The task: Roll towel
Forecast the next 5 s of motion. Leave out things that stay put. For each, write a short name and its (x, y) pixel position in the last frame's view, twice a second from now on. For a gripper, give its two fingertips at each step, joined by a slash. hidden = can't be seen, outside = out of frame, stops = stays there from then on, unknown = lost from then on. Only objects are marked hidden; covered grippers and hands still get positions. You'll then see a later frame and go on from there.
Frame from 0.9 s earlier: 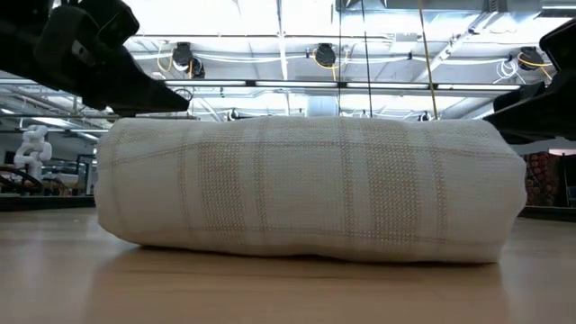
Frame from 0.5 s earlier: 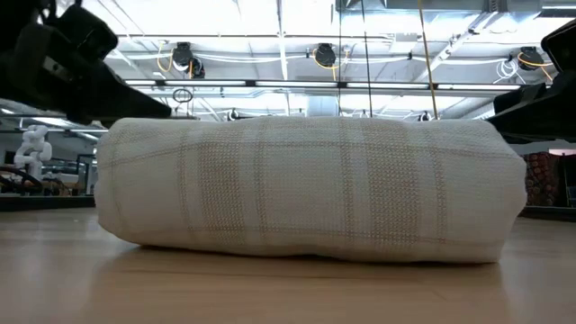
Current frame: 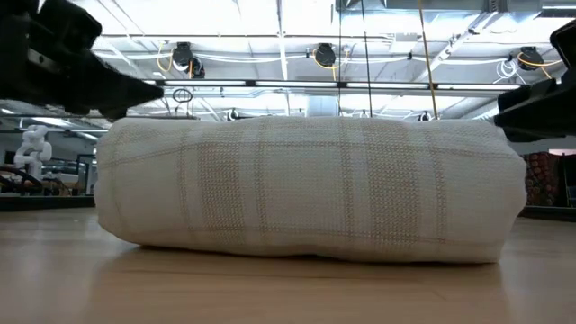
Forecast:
robot's left gripper: (160, 92)/(159, 92) (150, 64)/(149, 63) (139, 64)/(138, 64) (131, 65)/(130, 64) (129, 69)/(128, 68) (128, 60)/(127, 59) (131, 64)/(130, 64) (137, 71)/(137, 70) (139, 75)/(138, 75) (145, 78)/(144, 77) (140, 80)/(139, 79)
robot's right gripper: (500, 122)/(500, 122) (519, 84)/(519, 84) (534, 74)/(534, 74) (561, 47)/(561, 47) (542, 27)/(542, 27) (510, 30)/(510, 30) (496, 30)/(496, 30) (478, 59)/(478, 59) (467, 74)/(467, 74) (464, 77)/(464, 77) (464, 77)/(464, 77)

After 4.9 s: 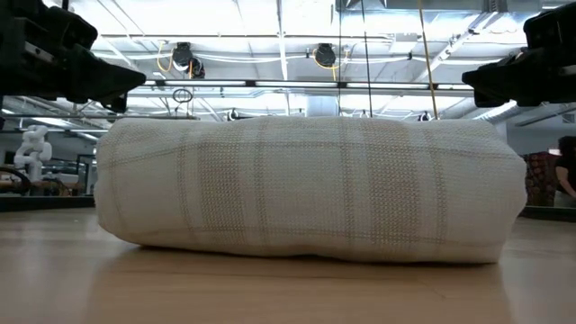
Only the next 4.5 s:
robot's left gripper: (142, 80)/(141, 79) (136, 57)/(136, 57) (142, 77)/(140, 76) stops

